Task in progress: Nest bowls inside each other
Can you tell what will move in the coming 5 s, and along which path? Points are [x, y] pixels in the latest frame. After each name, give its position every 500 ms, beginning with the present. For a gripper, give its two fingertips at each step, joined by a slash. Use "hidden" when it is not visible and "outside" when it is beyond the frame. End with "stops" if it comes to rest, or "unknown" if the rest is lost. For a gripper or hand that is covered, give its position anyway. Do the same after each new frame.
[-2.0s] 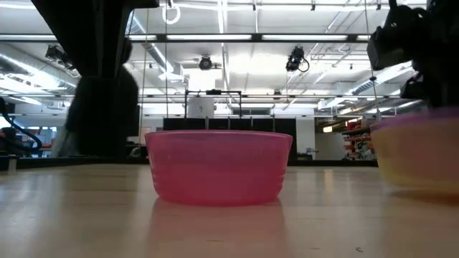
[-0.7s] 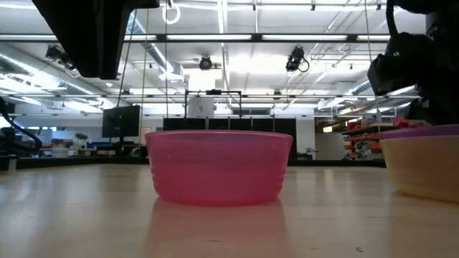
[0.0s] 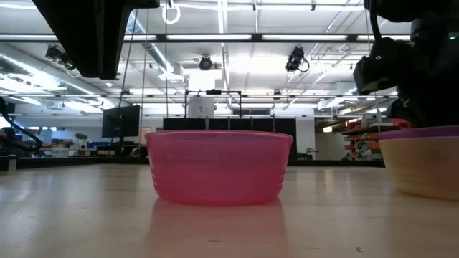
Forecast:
yellow bowl: [437, 168] [355, 136] [286, 96] [260, 101] [244, 121] [255, 137] [272, 138] [274, 129] [277, 139] [275, 145] [275, 145]
purple bowl: [437, 158] [356, 129] [288, 91] [261, 97] [244, 117] [255, 133] [272, 133] [274, 123] [277, 134] [275, 140] [275, 140]
robot's left gripper: [108, 79]/[94, 77] [107, 79]/[95, 77] [105, 79]/[96, 77] [105, 68]/[102, 70] [131, 15]/[131, 14] [137, 1]/outside [150, 6]/[150, 6] [163, 19]/[163, 18] [163, 19]/[163, 19] [171, 28]/[171, 28] [202, 29]/[203, 27]
robot's right gripper: [433, 166]/[432, 166] [345, 134]/[345, 134] [281, 102]/[281, 102] [260, 112]/[260, 112] [241, 127]/[241, 127] [252, 145]/[252, 145] [273, 151]/[273, 151] [273, 150]/[272, 152] [272, 136]/[271, 138] [272, 127]/[272, 128] [289, 89]/[288, 92]

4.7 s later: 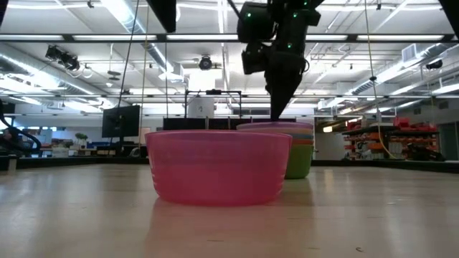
pink bowl: [219, 168] [219, 168] [219, 168] [216, 164] [209, 164] [202, 165] stops
robot's left gripper: [173, 33]/[173, 33] [205, 43]/[206, 40] [191, 124]/[193, 120] [205, 134]/[208, 128] [199, 159]/[203, 157] [194, 140]/[197, 138] [183, 155]/[186, 155] [192, 143]/[196, 140] [197, 142]/[201, 139] [192, 159]/[195, 158] [191, 165]/[193, 164]
robot's right gripper: [275, 120]/[274, 121] [305, 72]/[302, 76] [355, 56]/[351, 61] [367, 66]/[362, 70] [365, 65]/[360, 69] [364, 65]/[359, 69] stops

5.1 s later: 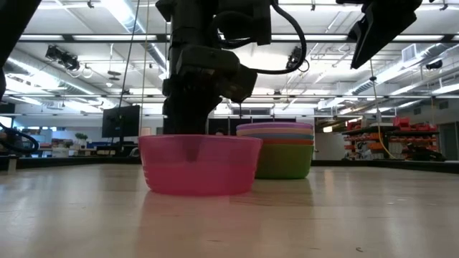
pink bowl: [200, 165] [218, 130] [268, 66] [270, 97] [272, 109] [270, 113] [260, 124] [265, 123] [270, 125] [272, 130] [273, 133]
yellow bowl: [275, 145] [275, 145] [275, 145] [275, 145] [275, 145] [273, 145] [262, 138] [267, 135] [271, 138] [272, 143] [273, 145]
purple bowl: [275, 140] [275, 140] [275, 140] [275, 140] [275, 140] [273, 140] [262, 133] [266, 130] [271, 132] [272, 137] [273, 139]
blue bowl: [275, 150] [275, 150] [275, 150] [275, 150] [275, 150] [274, 150] [262, 144] [267, 141] [272, 143] [272, 148] [273, 150]
red-orange bowl: [275, 156] [275, 156] [275, 156] [275, 156] [275, 156] [274, 156] [263, 149] [268, 146] [272, 149] [272, 154] [273, 156]
green bowl: [275, 161] [275, 161] [275, 161] [275, 161] [275, 161] [274, 161] [263, 154] [268, 153] [272, 155] [272, 160] [273, 162]
robot's left gripper: [193, 163]/[193, 163] [206, 131]/[206, 131] [254, 73]/[254, 73] [253, 113]/[253, 112] [256, 122]/[257, 122] [255, 123]/[255, 122] [241, 136]/[241, 136] [250, 134]/[251, 133] [251, 132]/[255, 130] [281, 89]/[286, 83] [303, 42]/[306, 36]
robot's right gripper: [361, 63]/[356, 68] [361, 63]/[355, 67] [361, 63]/[355, 67] [360, 63]/[354, 67] [360, 63]/[354, 66] [358, 61]/[352, 65] [357, 61]/[351, 65] [357, 61]/[351, 65] [357, 61]/[351, 65] [357, 61]/[351, 65] [358, 17]/[349, 24]

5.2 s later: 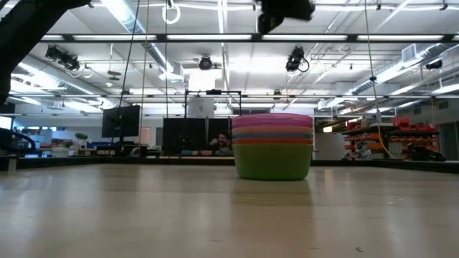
robot's left gripper: [310, 21]/[312, 14] outside outside outside outside outside outside outside outside outside outside

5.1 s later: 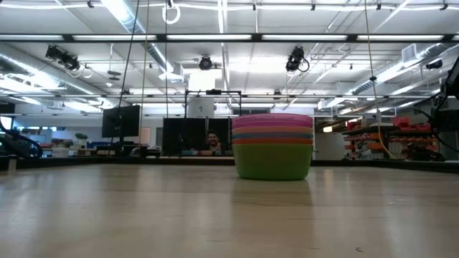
robot's left gripper: outside outside outside outside outside outside [43, 3]/outside [48, 26]/[38, 20] [74, 40]/[66, 35] [117, 82]/[114, 79] [128, 87]/[127, 85]
robot's right gripper: outside outside outside outside outside outside outside outside outside [451, 8]/[427, 20] [374, 49]/[365, 55]

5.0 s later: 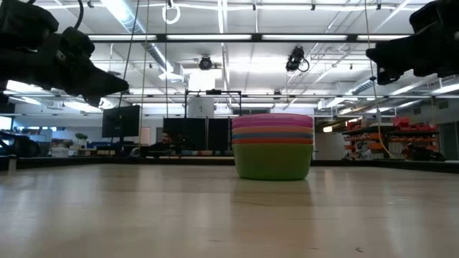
robot's left gripper: [128, 88]/[126, 86] [132, 82]/[131, 79] [133, 71]/[133, 68] [127, 52]/[126, 50] [128, 63]/[127, 60] [127, 80]/[128, 78] stops
robot's right gripper: [376, 48]/[366, 54] [376, 45]/[366, 50] [376, 38]/[366, 44] [376, 36]/[366, 43] [376, 28]/[366, 36] [379, 24]/[368, 32] [372, 24]/[363, 33] [368, 23]/[360, 31] [365, 32]/[358, 39] [363, 57]/[356, 62] [359, 64]/[353, 70]

